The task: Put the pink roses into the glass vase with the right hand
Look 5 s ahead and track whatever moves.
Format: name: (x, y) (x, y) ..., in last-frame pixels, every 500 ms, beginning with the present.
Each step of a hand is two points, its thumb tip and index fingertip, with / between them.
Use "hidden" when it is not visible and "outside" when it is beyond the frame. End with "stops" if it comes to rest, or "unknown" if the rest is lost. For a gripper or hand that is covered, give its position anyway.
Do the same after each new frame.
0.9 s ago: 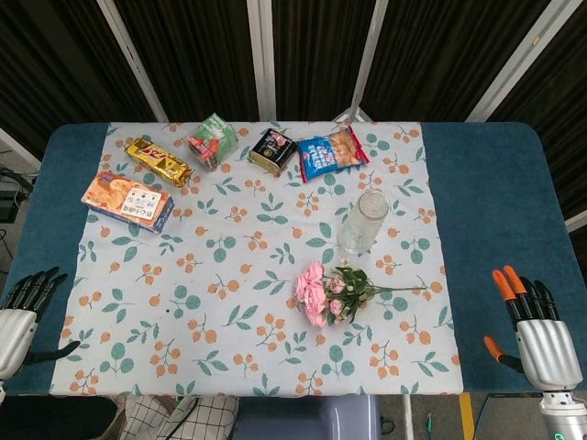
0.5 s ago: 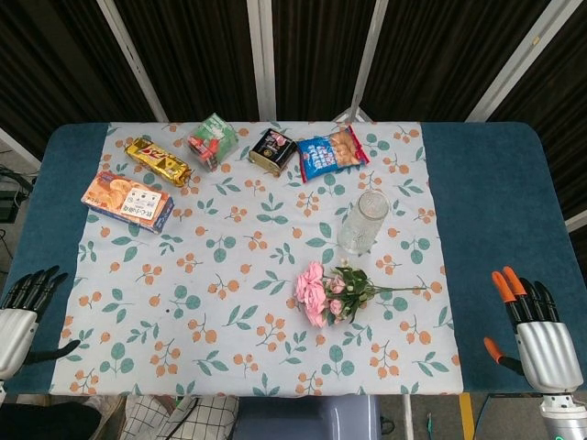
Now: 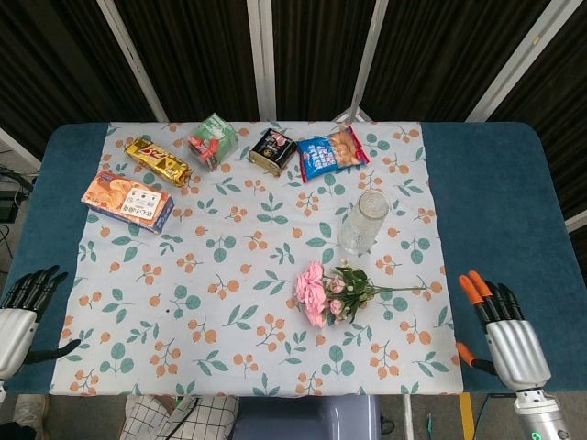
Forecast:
pink rose bouquet: (338, 293) (338, 293) (336, 293) (333, 298) (337, 301) (362, 270) (427, 202) (449, 146) (422, 124) (395, 117) (379, 121)
right robot hand: (457, 343)/(460, 276) (387, 335)/(378, 272) (361, 323)/(352, 262) (343, 317)/(335, 272) (346, 307)/(341, 284) (367, 290)/(371, 255) (412, 232)/(423, 210) (416, 171)/(434, 166) (390, 142)/(409, 141) (366, 133)/(384, 133) (353, 135)/(370, 135)

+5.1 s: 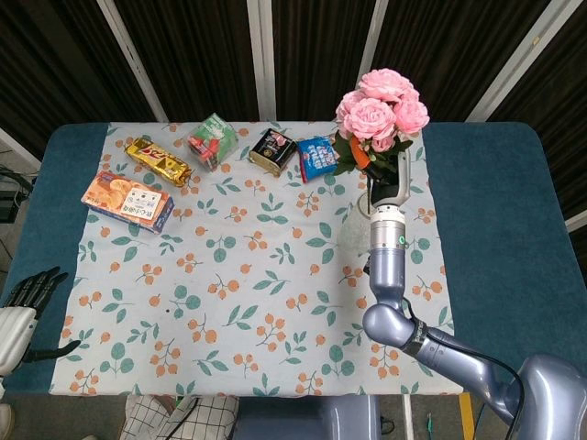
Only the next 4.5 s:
pink rose bouquet: (379, 123) (400, 142) (404, 169) (398, 174) (394, 178) (386, 182) (385, 193) (389, 203) (393, 204) (393, 204)
right robot hand: (353, 137)/(371, 137) (373, 151)/(391, 152) (376, 174)/(393, 171) (370, 182)/(390, 175) (367, 186)/(388, 178) (362, 198)/(383, 182) (364, 216)/(390, 184) (368, 232)/(401, 193) (384, 248)/(423, 199) (436, 282)/(464, 219)

